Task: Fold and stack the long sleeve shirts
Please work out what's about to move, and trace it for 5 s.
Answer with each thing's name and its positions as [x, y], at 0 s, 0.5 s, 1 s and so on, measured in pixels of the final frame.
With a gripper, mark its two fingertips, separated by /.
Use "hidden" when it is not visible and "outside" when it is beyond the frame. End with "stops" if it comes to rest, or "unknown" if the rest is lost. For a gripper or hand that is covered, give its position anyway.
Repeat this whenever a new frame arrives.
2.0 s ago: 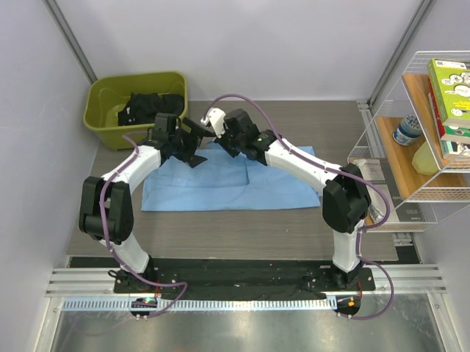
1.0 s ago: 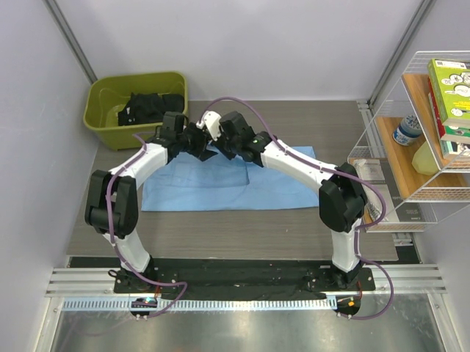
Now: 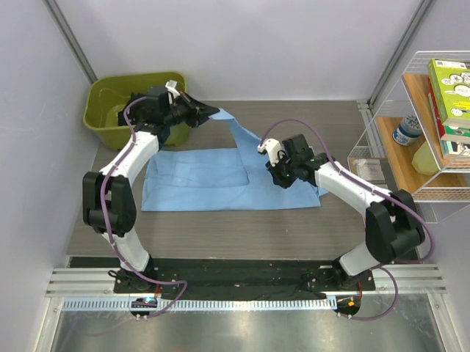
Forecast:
light blue long sleeve shirt: [234, 175] [233, 178] [233, 180] [233, 179] [235, 175] [243, 170] [249, 181] [258, 187] [249, 184] [245, 182] [246, 181]
robot's left gripper: [218, 110]/[218, 110] [199, 146]/[200, 145] [178, 167]/[179, 167] [162, 174]/[179, 178] [160, 163]/[179, 176] [184, 179]/[192, 196] [202, 200]/[203, 218] [227, 188]/[234, 210] [191, 184]/[208, 201] [194, 183]/[209, 195] [208, 181]/[220, 191]
robot's right gripper: [275, 182]/[276, 181] [283, 179]/[283, 178] [290, 182]/[290, 182] [288, 179]/[288, 179] [295, 166]/[295, 166] [302, 136]/[304, 135] [309, 144]/[311, 143] [303, 153]/[304, 153] [268, 136]/[269, 135] [269, 130]/[273, 127] [270, 161]/[273, 158]

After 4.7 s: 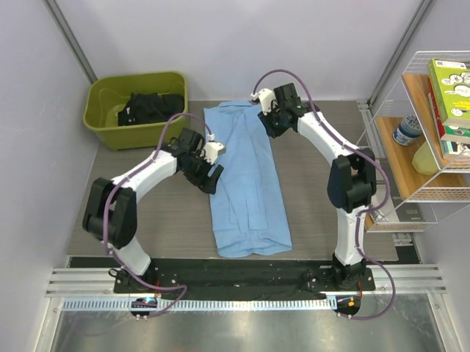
light blue long sleeve shirt: [245, 182] [246, 179] [246, 179] [243, 176] [239, 173] [236, 172] [236, 172] [236, 172] [237, 172] [238, 172] [238, 180]
robot's left gripper: [202, 182]/[215, 192] [208, 173]/[219, 183] [207, 163]/[219, 174] [220, 172]/[227, 179] [211, 162]/[218, 168] [206, 126]/[221, 148] [192, 216]/[190, 241] [201, 218]/[195, 242] [201, 228]/[199, 233] [203, 230]/[203, 230] [200, 236]/[200, 236]
robot's right gripper: [268, 135]/[271, 132] [272, 166]/[275, 164] [274, 137]/[283, 132] [277, 151]/[282, 148] [277, 151]/[283, 147] [273, 124]/[291, 105] [275, 234]/[270, 211] [267, 240]/[259, 222] [262, 228]/[260, 225] [263, 219]/[263, 219] [267, 228]/[267, 228]

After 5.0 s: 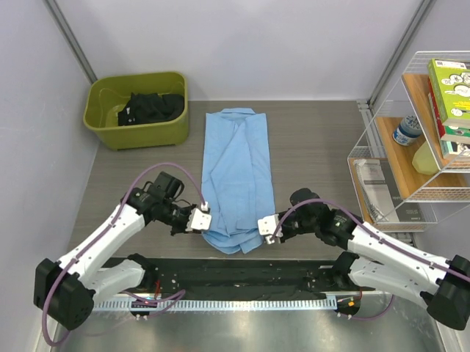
light blue long sleeve shirt: [238, 180] [239, 162] stops
robot's left gripper: [201, 232]/[201, 233] [207, 190]/[207, 190] [210, 160]/[210, 161] [201, 150]/[204, 156] [209, 155]/[218, 162] [213, 160]/[224, 164] [226, 173]/[240, 175] [228, 198]/[239, 189] [221, 209]/[231, 205] [230, 163]/[242, 160] [223, 167]/[234, 162]
robot's right gripper: [266, 226]/[266, 225] [264, 183]/[264, 182] [260, 157]/[260, 157] [260, 156]/[264, 139] [260, 144]/[263, 140] [258, 173]/[261, 171] [248, 174]/[258, 172] [254, 188]/[260, 196] [263, 200]/[271, 209] [249, 152]/[257, 155] [251, 161]/[259, 163]

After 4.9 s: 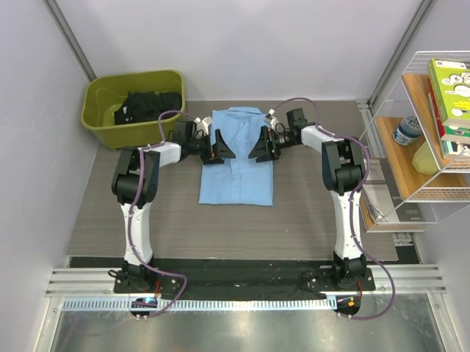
light blue long sleeve shirt: [238, 157] [240, 164] [242, 169] stops
robot's left gripper: [224, 162]/[235, 156] [219, 169]/[230, 169] [203, 178]/[211, 178] [202, 179]/[211, 179] [201, 180]/[211, 180] [206, 177]/[211, 177] [210, 175]/[210, 175] [211, 173]/[211, 173] [208, 174]/[209, 174] [203, 175]/[212, 177] [219, 199]/[224, 218]
robot's right gripper: [250, 158]/[257, 162] [262, 163]/[268, 164] [271, 168]/[275, 168] [269, 165]/[273, 164] [267, 166]/[270, 166] [268, 166]/[268, 166] [269, 165]/[269, 165] [273, 162]/[273, 162] [274, 168]/[274, 168] [274, 175]/[279, 175] [254, 173]/[258, 172]

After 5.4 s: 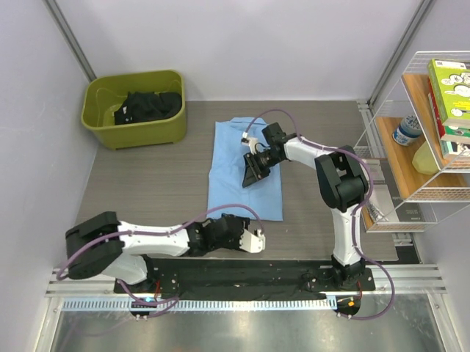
light blue long sleeve shirt: [245, 170] [244, 171] [245, 177] [248, 186] [248, 189] [248, 198] [248, 207] [247, 212] [246, 210] stops
robot's left gripper: [236, 217]/[236, 232] [238, 215]/[238, 217] [238, 223]/[238, 224] [241, 225]/[241, 225] [241, 206]/[241, 207] [244, 211]/[244, 212] [243, 224]/[243, 225] [242, 218]/[242, 219] [243, 202]/[243, 203] [242, 195]/[243, 195] [241, 198]/[241, 199]
robot's right gripper: [243, 186]/[246, 185] [245, 188]/[247, 187] [243, 185]/[247, 183] [243, 200]/[245, 199] [243, 210]/[245, 208] [247, 159]/[251, 156] [245, 180]/[249, 177] [248, 197]/[251, 195] [249, 198]/[252, 196] [247, 167]/[250, 165] [247, 181]/[250, 178]

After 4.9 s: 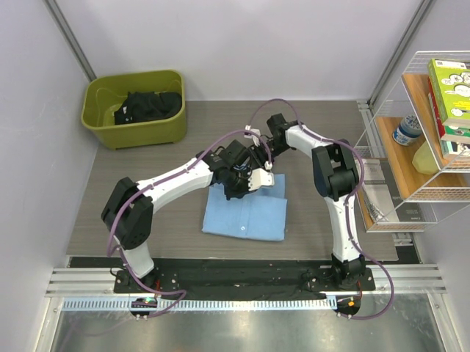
light blue long sleeve shirt: [245, 205] [242, 221] [242, 221] [245, 209] [247, 205] [246, 203] [246, 203] [246, 203] [248, 203] [251, 198] [252, 195]
robot's left gripper: [241, 197]/[241, 197] [238, 206]/[238, 206] [240, 206]/[240, 207] [244, 189]/[244, 190] [248, 181]/[248, 181] [248, 168]/[248, 174] [220, 148]/[225, 157] [220, 173]/[225, 180] [223, 179]/[223, 179] [229, 170]/[229, 170] [225, 172]/[225, 172]
robot's right gripper: [248, 179]/[251, 176] [248, 200]/[250, 198] [251, 176]/[255, 173] [252, 184]/[254, 183] [251, 184]/[254, 182] [260, 158]/[267, 155] [274, 174]/[281, 170] [278, 185]/[284, 182] [283, 186]/[283, 186] [290, 181]/[290, 181] [284, 172]/[284, 172]

